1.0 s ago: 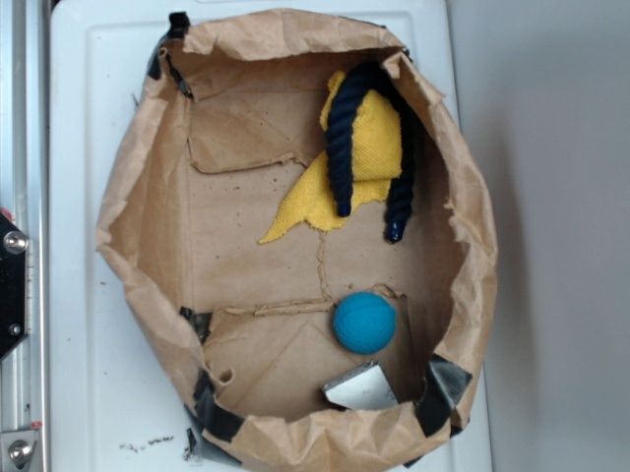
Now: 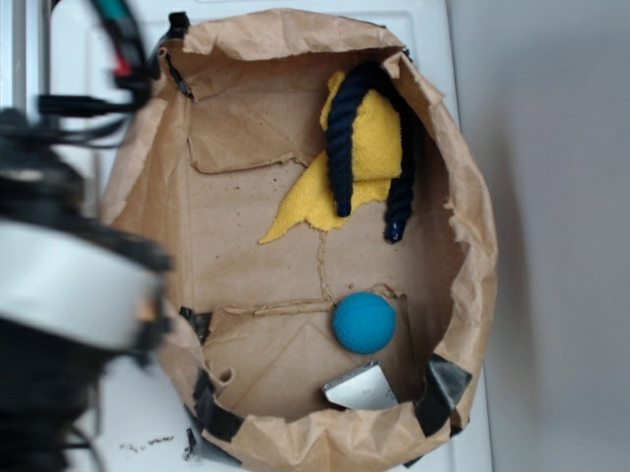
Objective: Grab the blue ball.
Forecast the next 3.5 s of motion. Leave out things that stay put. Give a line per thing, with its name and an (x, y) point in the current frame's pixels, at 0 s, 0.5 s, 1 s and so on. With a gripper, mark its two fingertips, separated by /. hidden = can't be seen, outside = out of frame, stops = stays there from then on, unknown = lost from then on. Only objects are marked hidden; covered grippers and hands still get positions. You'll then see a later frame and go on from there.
black robot gripper: outside outside (234, 407)/(347, 404) (289, 318)/(390, 272) (293, 320)/(389, 278) (291, 341)/(383, 308) (319, 350)/(401, 299) (330, 350)/(405, 299)

